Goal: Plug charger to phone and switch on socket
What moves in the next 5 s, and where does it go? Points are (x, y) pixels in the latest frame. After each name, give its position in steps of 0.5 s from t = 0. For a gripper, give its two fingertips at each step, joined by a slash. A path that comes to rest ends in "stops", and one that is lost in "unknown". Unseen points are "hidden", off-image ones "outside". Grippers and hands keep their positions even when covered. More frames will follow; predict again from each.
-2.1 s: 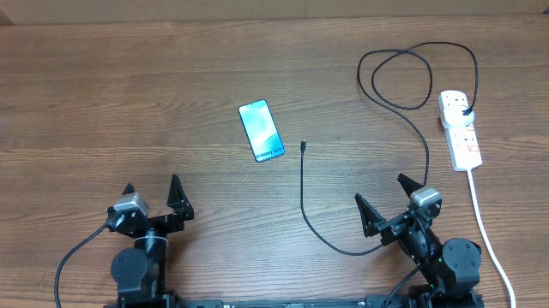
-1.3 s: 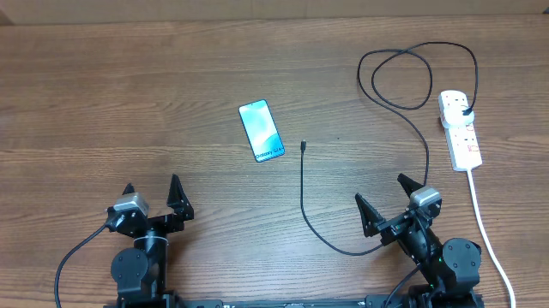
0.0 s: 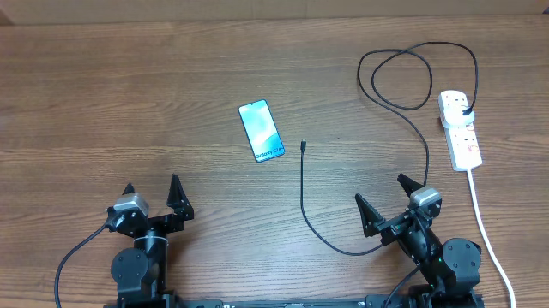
robot's left gripper: (132, 187)/(174, 177) (132, 187)/(174, 177) (132, 187)/(174, 177) (155, 181)/(196, 182) (178, 162)/(220, 167) (233, 133)/(277, 142) (239, 137)/(279, 145) (242, 140)/(281, 135) (243, 131)/(280, 122) (245, 140)/(281, 131) (246, 139)/(279, 131)

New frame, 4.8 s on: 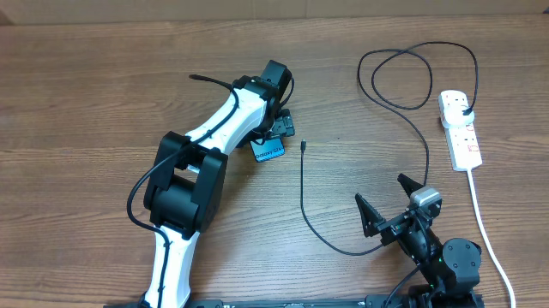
blue-screen smartphone: (262, 131) (262, 131) (262, 131) (262, 130) (262, 124) (263, 116) (263, 135) stops
robot's left gripper: (245, 140)/(281, 132) (249, 138)/(277, 132) (249, 138)/(276, 132) (249, 140)/(276, 133) (249, 133)/(277, 127) (250, 127)/(279, 122) (251, 144)/(278, 137) (251, 145)/(277, 138) (252, 146)/(278, 138) (258, 147)/(283, 136) (266, 147)/(290, 134)
robot's right gripper: (359, 196)/(397, 177) (359, 196)/(397, 177) (359, 196)/(397, 177) (359, 196)/(397, 177) (359, 196)/(397, 177) (359, 196)/(397, 177) (359, 196)/(397, 177) (349, 205)/(372, 191) (342, 214)/(354, 205) (311, 206)/(335, 202) (282, 171)/(309, 168)

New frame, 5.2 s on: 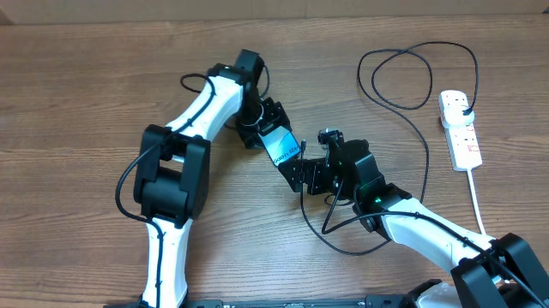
blue-screen smartphone: (269, 136) (278, 123) (284, 127) (301, 110) (290, 107) (279, 105) (270, 98) (267, 94) (267, 94) (264, 97) (261, 101)
robot's left gripper: (266, 144)/(288, 128) (276, 136)/(298, 119) (282, 137)/(302, 119) (264, 119)/(296, 100) (259, 109)/(290, 108) (283, 105)/(295, 104) (288, 99)/(291, 97) (286, 95)/(286, 93) (283, 96)/(282, 92) (276, 92)/(275, 89) (272, 88)/(272, 87)
robot's right gripper: (282, 166)/(310, 163) (281, 153)/(310, 150) (290, 138)/(297, 139) (308, 122)/(308, 122) (327, 103)/(327, 103) (293, 113)/(293, 113) (285, 112)/(285, 112) (283, 107)/(283, 107) (283, 109)/(283, 109) (282, 109)/(282, 109) (280, 107)/(288, 113)

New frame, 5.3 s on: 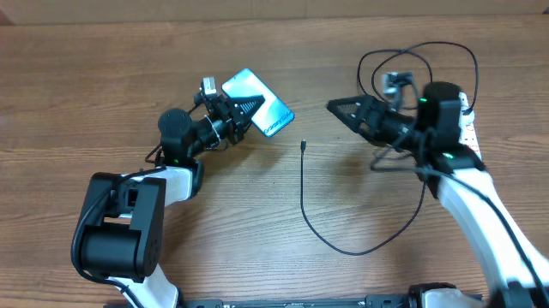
blue-screen smartphone: (258, 103) (272, 109) (272, 132) (272, 133) (272, 134) (271, 131) (271, 126) (262, 117) (244, 110) stops
robot's left gripper: (263, 100)/(263, 99) (277, 108)/(277, 107) (277, 131)/(277, 131) (277, 134)/(277, 133) (277, 134)/(277, 133) (277, 133)/(277, 132) (277, 126)/(277, 126) (267, 117)/(267, 116) (250, 109)/(250, 109) stops
robot's right gripper: (329, 107)/(344, 117) (344, 145)/(371, 151) (350, 163)/(380, 169) (350, 164)/(381, 170) (351, 165)/(381, 171) (351, 164)/(382, 171) (351, 165)/(381, 171) (318, 172)/(354, 166) (301, 154)/(335, 147) (303, 148)/(331, 143) (296, 147)/(321, 141)

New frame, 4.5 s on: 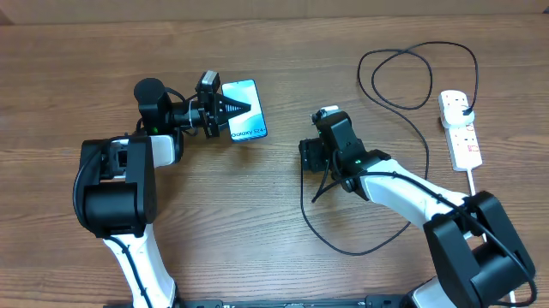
blue-screen smartphone: (244, 110) (244, 110) (244, 110) (244, 110) (244, 110) (244, 110) (244, 110) (244, 109) (265, 113) (286, 118) (286, 120)
robot's left gripper: (250, 109)/(250, 109) (250, 109)/(250, 109) (250, 109)/(250, 109) (250, 109)/(250, 109) (250, 109)/(250, 109) (250, 109)/(250, 109) (250, 109)/(250, 109) (248, 109)/(248, 108) (278, 111)/(278, 111) (291, 118)/(291, 117) (291, 119)/(291, 118)
robot's right gripper: (303, 148)/(331, 143) (296, 147)/(321, 141) (295, 152)/(318, 147) (293, 150)/(313, 147) (299, 149)/(313, 148) (305, 150)/(309, 150) (307, 152)/(307, 152) (300, 155)/(301, 155) (327, 179)/(327, 179) (307, 190)/(307, 190) (294, 176)/(294, 176)

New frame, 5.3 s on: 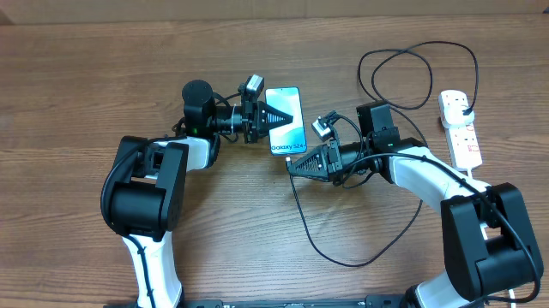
robot's right gripper: (291, 171)/(291, 171) (289, 166)/(289, 166) (289, 166)/(289, 166) (289, 165)/(289, 165) (290, 164)/(290, 164) (296, 159)/(296, 159) (295, 155)/(297, 161) (286, 165)/(288, 167) stops

